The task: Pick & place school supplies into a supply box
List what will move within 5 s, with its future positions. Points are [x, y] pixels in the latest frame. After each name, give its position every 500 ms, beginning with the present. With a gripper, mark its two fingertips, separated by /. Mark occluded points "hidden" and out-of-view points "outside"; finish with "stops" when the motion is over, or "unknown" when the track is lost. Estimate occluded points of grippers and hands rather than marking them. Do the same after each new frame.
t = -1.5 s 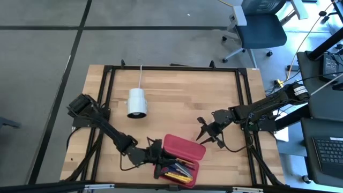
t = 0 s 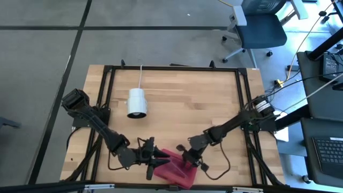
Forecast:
pink plastic supply box: [176, 169] [175, 166] [174, 164] [176, 160] [178, 155] [180, 155] stops
robot's left gripper: [170, 157]/[170, 161] [167, 157]/[167, 161] [167, 161]/[168, 164] [166, 164]/[167, 167] [165, 165]/[166, 167] [165, 164]/[166, 167] [171, 158]/[171, 162] [172, 149]/[170, 153] [151, 128]/[149, 131] [140, 118]/[137, 121] [134, 113]/[132, 116]
robot's right gripper: [185, 173]/[182, 170] [181, 174]/[178, 170] [182, 168]/[179, 165] [185, 163]/[181, 161] [188, 158]/[184, 156] [190, 158]/[186, 157] [195, 164]/[190, 162] [205, 175]/[201, 172] [212, 155]/[210, 151] [214, 144]/[212, 140] [217, 139]/[216, 135]

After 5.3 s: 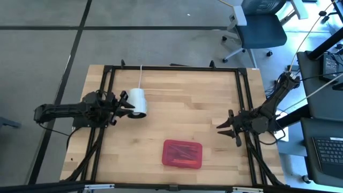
robot's left gripper: [135, 108]/[134, 111] [134, 105]/[133, 108] [134, 99]/[134, 102] [133, 93]/[133, 95] [132, 91]/[133, 94] [133, 92]/[134, 95] [133, 92]/[134, 95] [133, 93]/[134, 96] [134, 96]/[135, 99] stops
robot's right gripper: [217, 133]/[216, 128] [220, 127]/[220, 123] [223, 123]/[222, 119] [226, 127]/[224, 123] [226, 134]/[223, 130] [224, 133]/[222, 128] [218, 122]/[218, 118] [215, 111]/[215, 107] [214, 106]/[215, 102] stops

